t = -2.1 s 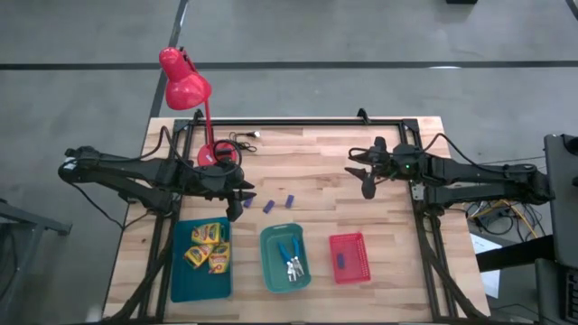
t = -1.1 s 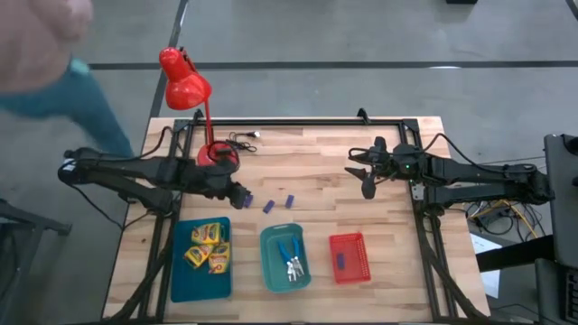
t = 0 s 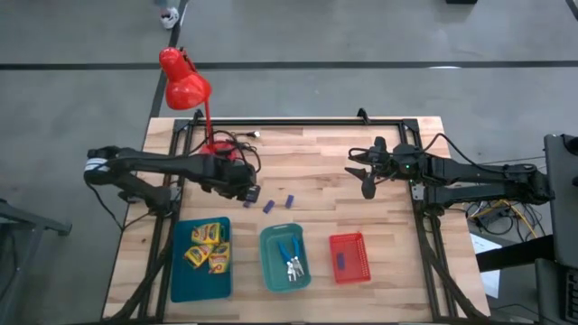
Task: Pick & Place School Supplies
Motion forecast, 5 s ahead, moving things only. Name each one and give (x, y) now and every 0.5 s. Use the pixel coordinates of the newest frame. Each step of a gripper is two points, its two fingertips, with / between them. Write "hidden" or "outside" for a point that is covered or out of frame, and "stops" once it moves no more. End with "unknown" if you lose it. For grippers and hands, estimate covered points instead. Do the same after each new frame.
purple eraser: (248, 201) (248, 201) (248, 201) (248, 201) (248, 201) (248, 201) (253, 197) (266, 188) (278, 179) (293, 174) (299, 173)
robot's left gripper: (238, 194)/(244, 195) (240, 194)/(247, 195) (245, 193)/(251, 195) (245, 196)/(253, 200) (244, 199)/(252, 202) (245, 200)/(252, 203) (248, 201)/(251, 202) (253, 191)/(256, 192) (279, 176)/(281, 179) (294, 168)/(294, 172) (297, 173)/(297, 178)

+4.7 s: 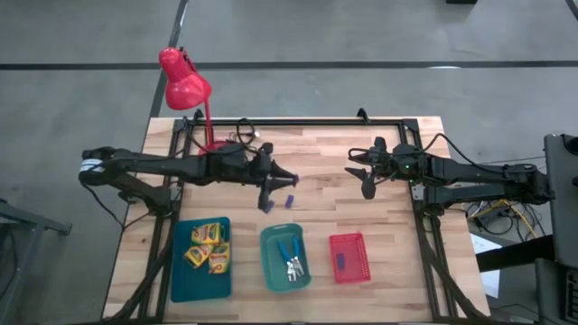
purple eraser: (295, 181) (301, 168) (306, 156) stops
robot's left gripper: (295, 176)/(295, 180) (297, 172)/(297, 177) (308, 162)/(310, 166) (307, 145)/(309, 149) (307, 146)/(309, 149) (307, 146)/(309, 150) (307, 147)/(309, 150) (307, 147)/(309, 150) (307, 147)/(309, 151) (308, 148)/(312, 156) (303, 143)/(309, 152)
robot's right gripper: (345, 169)/(348, 160) (346, 169)/(347, 159) (338, 162)/(340, 154) (319, 169)/(320, 161) (306, 161)/(309, 153) (301, 156)/(304, 149) (301, 156)/(304, 149) stops

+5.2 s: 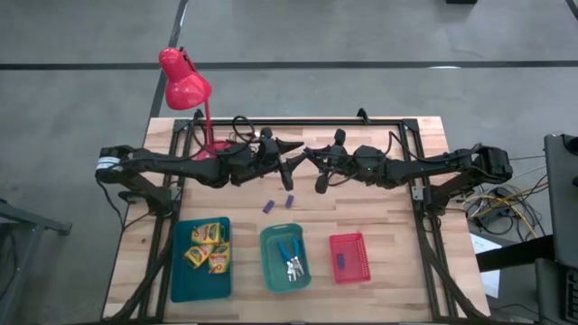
purple eraser: (307, 152) (325, 160) (346, 198) (354, 231) hidden hidden hidden hidden (340, 245) stops
robot's left gripper: (303, 143)/(308, 152) (293, 145)/(297, 155) (288, 144)/(293, 154) (288, 147)/(292, 157) (287, 149)/(291, 158) (286, 151)/(291, 160) (286, 150)/(291, 160) (286, 150)/(291, 160) (283, 155)/(288, 164) (268, 167)/(273, 175) (264, 179)/(270, 185)
robot's right gripper: (303, 152)/(303, 151) (322, 162)/(322, 161) (348, 202)/(348, 201) (355, 238)/(355, 237) (357, 253)/(357, 253) (354, 259)/(355, 259) (353, 260)/(356, 258) (352, 261)/(356, 258) (336, 253)/(338, 249) (326, 215)/(327, 211) (332, 170)/(334, 167)

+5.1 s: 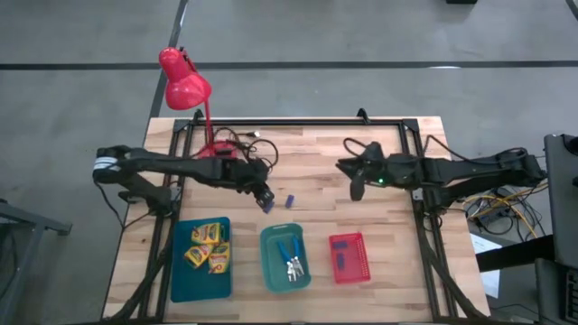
robot's left gripper: (263, 183)/(269, 189) (264, 192)/(270, 197) (266, 199)/(272, 205) (267, 202)/(273, 208) (268, 202)/(274, 208) (267, 204)/(273, 210) (268, 204)/(272, 209) (269, 206)/(271, 208) stops

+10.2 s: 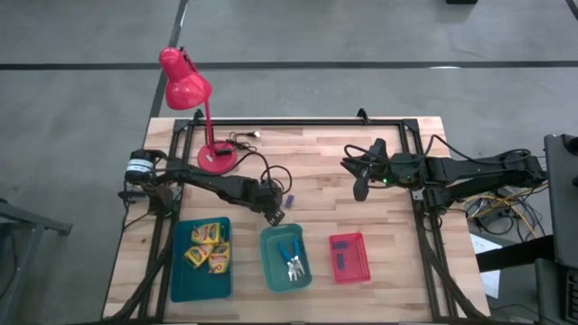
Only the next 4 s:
robot's left gripper: (267, 206)/(274, 213) (265, 207)/(269, 212) (267, 208)/(269, 210) (267, 204)/(269, 206) (272, 194)/(274, 196) (287, 181)/(289, 184) (293, 179)/(294, 182) (297, 178)/(298, 181) (300, 181)/(301, 184)

